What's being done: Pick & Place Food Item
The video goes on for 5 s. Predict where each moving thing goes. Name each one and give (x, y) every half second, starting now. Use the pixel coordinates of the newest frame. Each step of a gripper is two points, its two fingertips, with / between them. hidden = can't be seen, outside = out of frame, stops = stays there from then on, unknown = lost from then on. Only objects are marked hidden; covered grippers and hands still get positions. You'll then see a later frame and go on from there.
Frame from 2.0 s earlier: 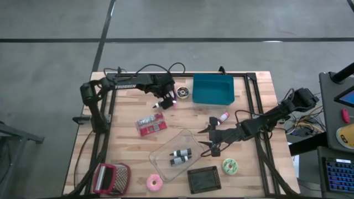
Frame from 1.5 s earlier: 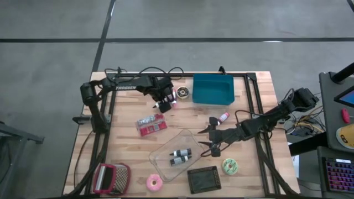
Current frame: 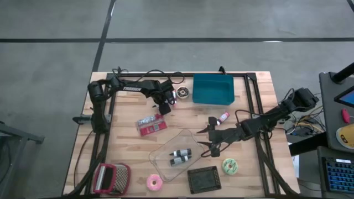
black bottle with white label: (163, 103) (163, 103) (161, 102) (163, 101) (168, 107) (171, 119) (171, 135) (177, 144) (179, 148) (180, 153) (177, 155)
robot's left gripper: (163, 102)/(166, 108) (164, 103)/(165, 106) (163, 101)/(164, 104) (167, 100)/(168, 103) (174, 104)/(175, 108) (174, 121)/(174, 125) (176, 133)/(176, 138) (180, 143)/(179, 147) (182, 146)/(181, 150) (182, 152)/(181, 156) (176, 154)/(175, 158)

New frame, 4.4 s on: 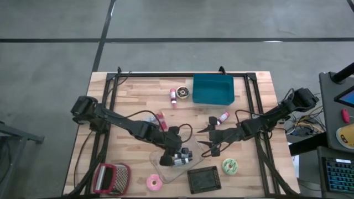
black bottle with white label: (180, 153) (178, 154) (175, 156) (173, 157) (171, 157) stops
robot's left gripper: (182, 149)/(181, 153) (177, 154)/(176, 157) (176, 154)/(175, 158) (177, 153)/(175, 159) (179, 151)/(176, 160) (181, 147)/(178, 156) (188, 127)/(187, 136) (174, 119)/(174, 128) (152, 112)/(152, 121) (146, 112)/(146, 121) (145, 109)/(146, 118)
robot's right gripper: (198, 141)/(197, 133) (198, 141)/(197, 133) (198, 141)/(197, 133) (198, 141)/(197, 133) (198, 141)/(197, 133) (198, 141)/(197, 133) (197, 141)/(197, 133) (199, 142)/(198, 134) (215, 141)/(212, 133) (227, 133)/(225, 124) (228, 125)/(227, 116)

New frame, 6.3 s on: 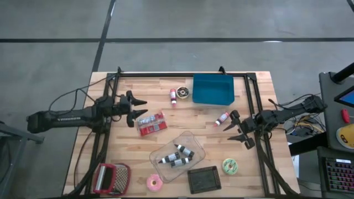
robot's left gripper: (148, 103)/(148, 111) (149, 104)/(149, 111) (154, 105)/(155, 112) (169, 102)/(170, 109) (176, 100)/(176, 107) (183, 94)/(182, 103) (184, 93)/(184, 102) (181, 92)/(181, 101) (182, 91)/(183, 100) (181, 92)/(181, 100) (180, 93)/(180, 98)
robot's right gripper: (227, 139)/(223, 131) (227, 139)/(224, 131) (227, 139)/(224, 131) (226, 137)/(223, 130) (221, 133)/(219, 126) stops

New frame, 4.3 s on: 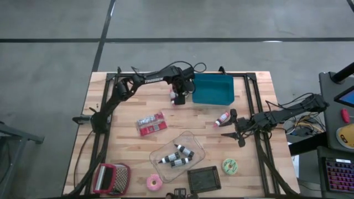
robot's left gripper: (181, 91)/(181, 100) (180, 92)/(180, 99) (180, 97)/(180, 98) (176, 101)/(176, 101) (179, 99)/(178, 104) (184, 95)/(182, 101) (186, 91)/(186, 97) (183, 91)/(183, 97) (178, 92)/(178, 98) (178, 90)/(178, 92) (177, 91)/(177, 91)

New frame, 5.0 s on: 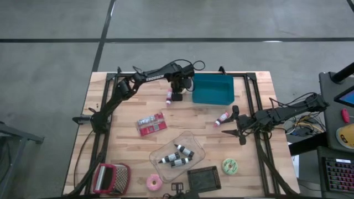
chocolate donut: (181, 90) (185, 99) (189, 108) (192, 117) (192, 122) (191, 128) (190, 132) (191, 133) (191, 134) (192, 135) (193, 141)
robot's left gripper: (177, 91)/(177, 91) (183, 88)/(183, 88) (186, 104)/(186, 104) (186, 120)/(186, 120) (183, 131)/(183, 131) (184, 133)/(184, 133) (185, 133)/(185, 134) (185, 134)/(185, 134) (186, 132)/(184, 135) (186, 124)/(182, 132) (179, 124)/(175, 134)
robot's right gripper: (221, 131)/(220, 124) (221, 131)/(220, 123) (218, 129)/(217, 121) (211, 132)/(211, 121) (197, 137)/(197, 124) (193, 138)/(192, 126) (192, 137)/(192, 127) (192, 134)/(192, 130) (192, 133)/(192, 133) (192, 134)/(192, 134) (193, 139)/(193, 139)

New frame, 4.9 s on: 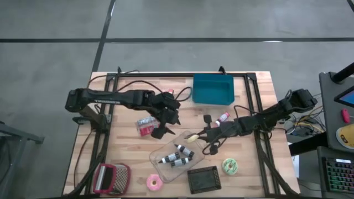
chocolate donut: (192, 138) (196, 153) (203, 166) (204, 176) (205, 175) (204, 172) (204, 172) (204, 171) (204, 173) (205, 175) (205, 177)
robot's left gripper: (180, 124)/(175, 134) (173, 120)/(169, 130) (169, 117)/(166, 128) stops
robot's right gripper: (193, 137)/(193, 137) (196, 151)/(196, 150) (205, 164)/(205, 164) (206, 175)/(206, 175) (207, 173)/(207, 173) (207, 170)/(207, 170) (208, 172)/(208, 169) (208, 175)/(206, 166) (209, 177)/(207, 168) (210, 182)/(209, 175) (211, 181)/(209, 175)

